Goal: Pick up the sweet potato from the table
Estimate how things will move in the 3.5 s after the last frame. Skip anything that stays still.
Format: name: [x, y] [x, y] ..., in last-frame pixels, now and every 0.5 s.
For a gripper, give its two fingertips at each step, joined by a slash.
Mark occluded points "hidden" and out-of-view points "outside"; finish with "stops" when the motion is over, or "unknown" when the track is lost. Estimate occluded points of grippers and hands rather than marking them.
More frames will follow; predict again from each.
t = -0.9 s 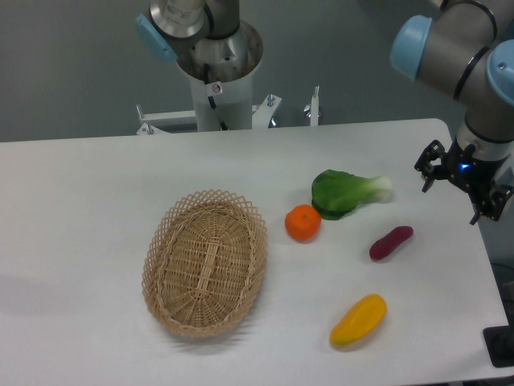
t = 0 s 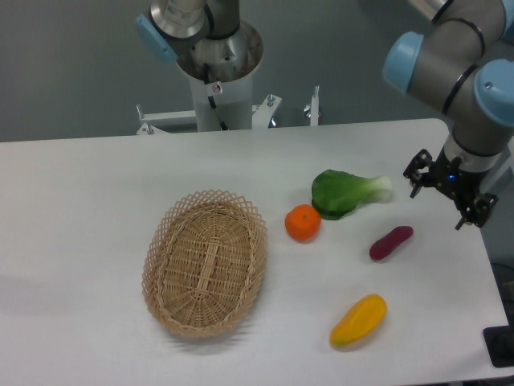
purple sweet potato: [391, 243] [391, 243] [391, 243] [391, 243] [392, 245] [400, 251] [400, 259] [388, 265]
gripper: [457, 223]/[416, 194] [439, 234]/[400, 208] [428, 245]/[391, 220] [422, 251]/[387, 226] [411, 254]/[382, 233] [404, 247]/[400, 244] [416, 253]/[411, 250] [387, 268]/[381, 265]

